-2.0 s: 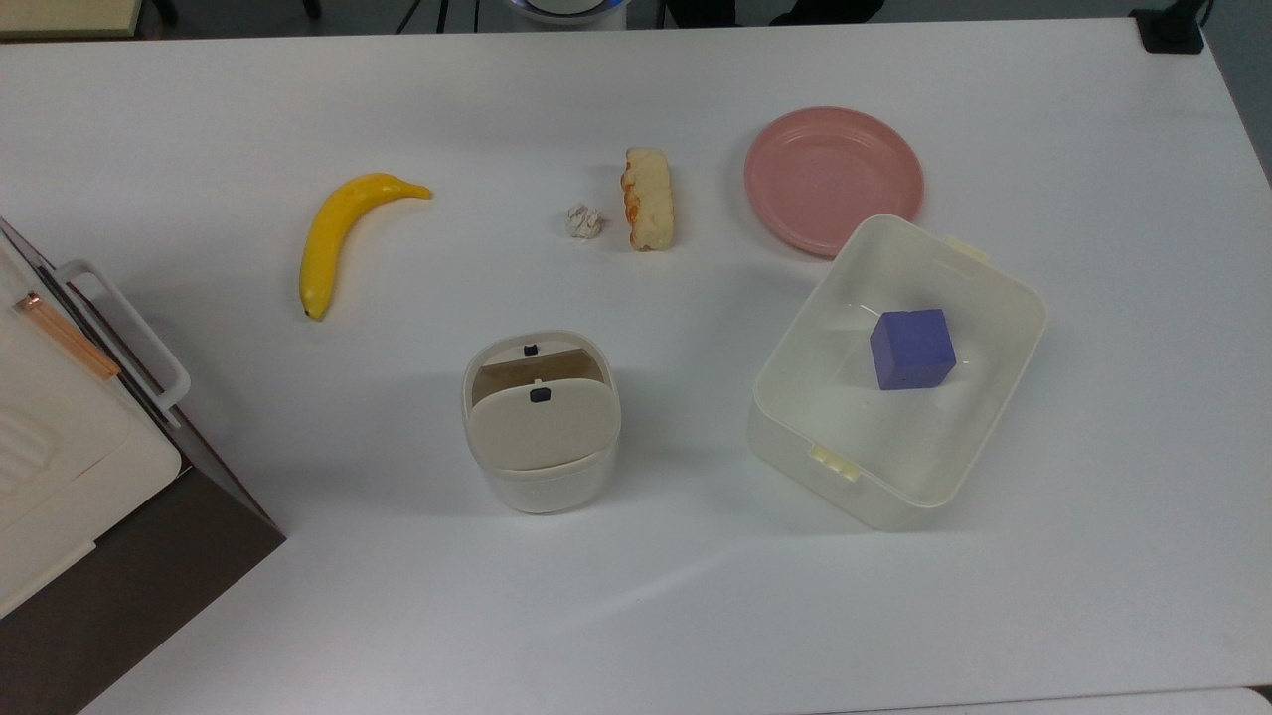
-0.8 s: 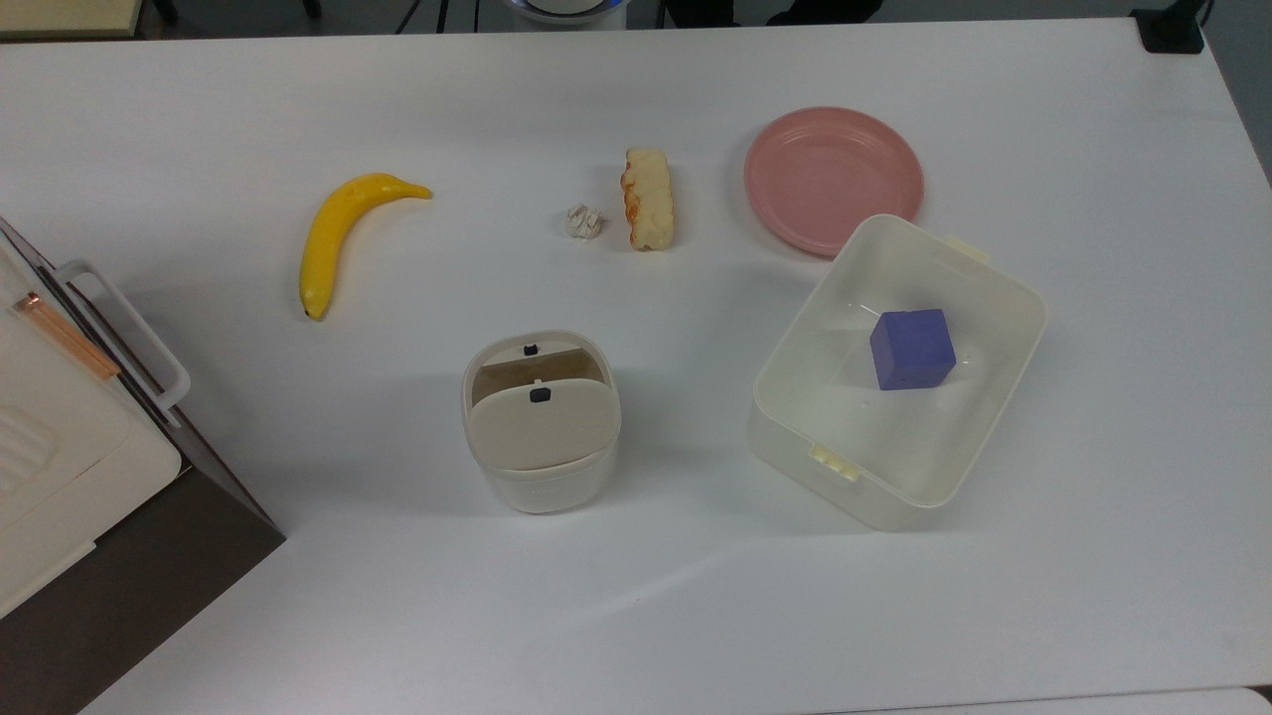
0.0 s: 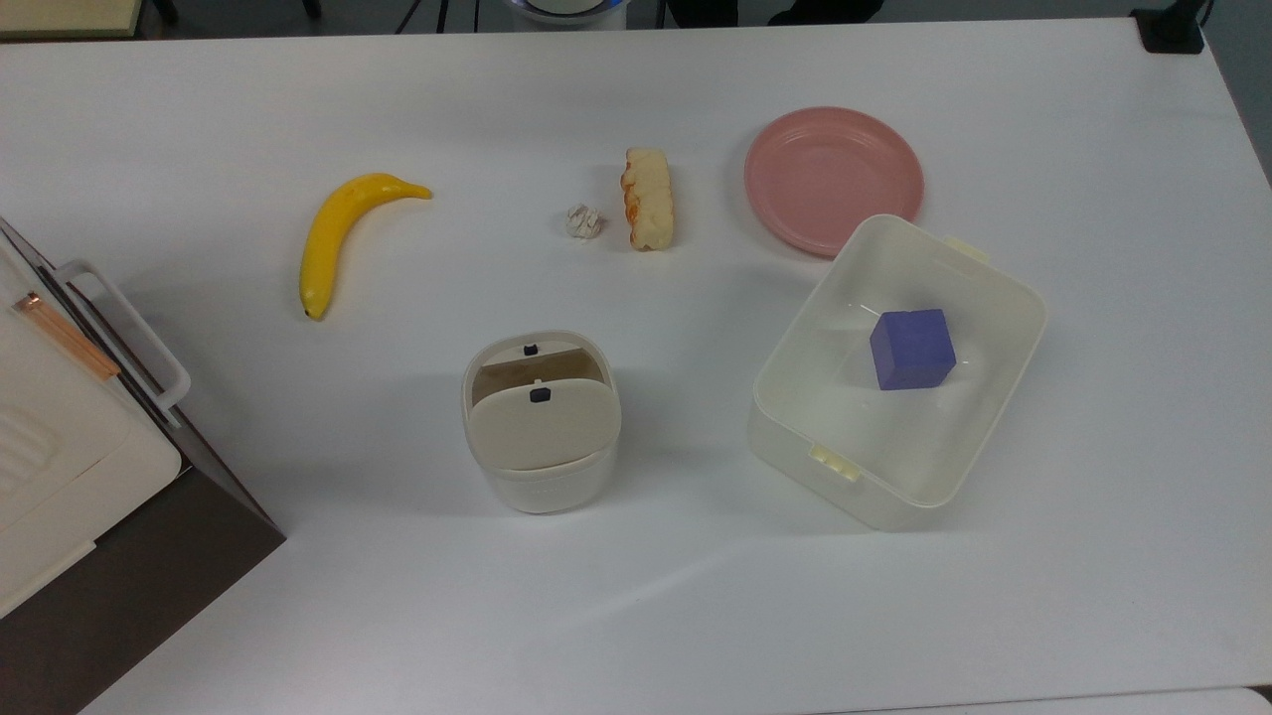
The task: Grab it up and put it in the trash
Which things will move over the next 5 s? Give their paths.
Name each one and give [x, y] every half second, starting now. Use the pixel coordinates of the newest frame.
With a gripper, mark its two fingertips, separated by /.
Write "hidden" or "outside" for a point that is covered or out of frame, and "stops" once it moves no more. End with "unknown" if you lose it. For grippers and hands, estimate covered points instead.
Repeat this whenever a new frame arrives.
gripper: outside outside outside outside/[440, 11] [394, 68]/[493, 75] [454, 130]/[539, 127] [528, 174]/[603, 167] [518, 188]/[592, 181] [517, 201]/[588, 193] [535, 210]/[572, 206] [559, 210]/[559, 210]

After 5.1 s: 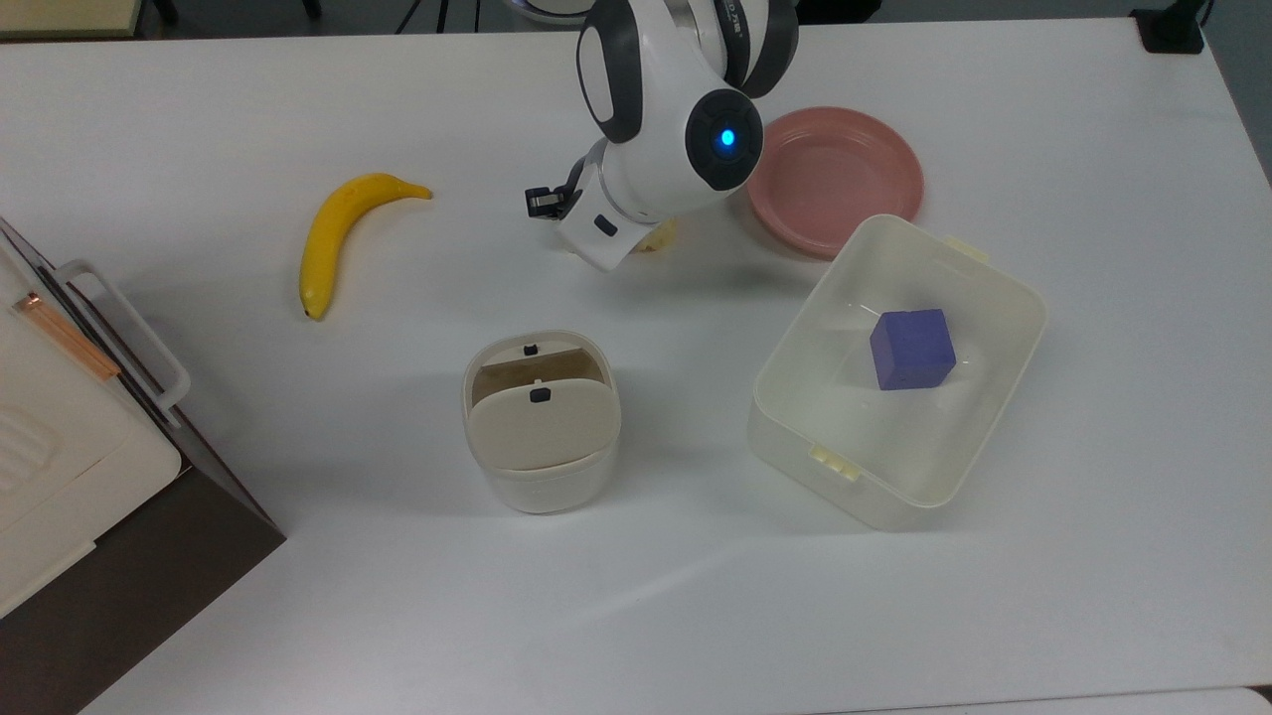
crumpled white paper ball: [574, 232] [574, 232] [574, 236] [571, 244] [575, 251] [593, 263] [603, 281] [604, 287] [600, 290] [596, 296] [592, 298]
gripper: [559, 210]/[559, 210] [530, 217]/[581, 212] [522, 228]/[590, 218] [541, 229]/[576, 223] [559, 227]/[559, 227] [571, 241]/[572, 241] [565, 270]/[604, 263] [575, 279]/[626, 269] [567, 279]/[617, 270] [580, 278]/[604, 273] [586, 276]/[589, 275]

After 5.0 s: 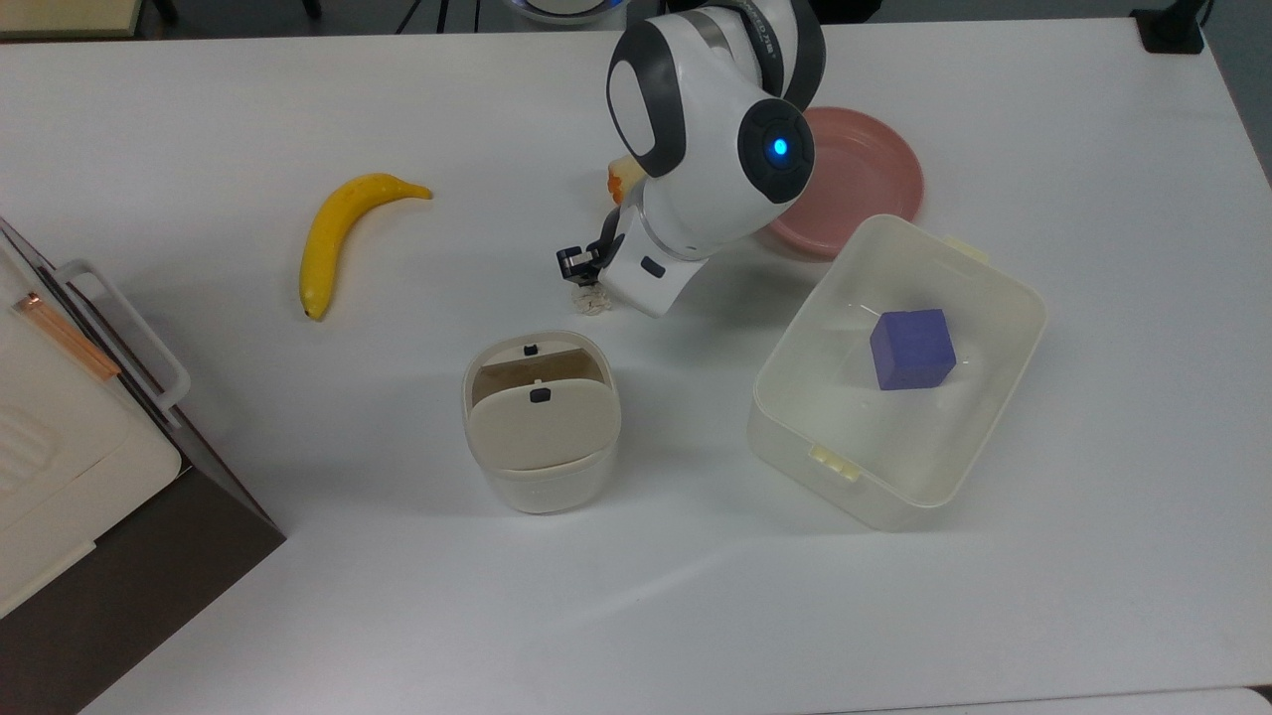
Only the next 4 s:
crumpled white paper ball: [592, 298] [555, 295] [535, 321] [533, 373] [529, 377] hidden hidden hidden hidden
gripper: [586, 276]/[589, 275] [562, 271]/[566, 271] [521, 279]/[527, 279] [536, 357]/[541, 358] [495, 355]/[545, 361] [410, 286]/[520, 309] [336, 6]/[454, 37] outside/[406, 1] outside

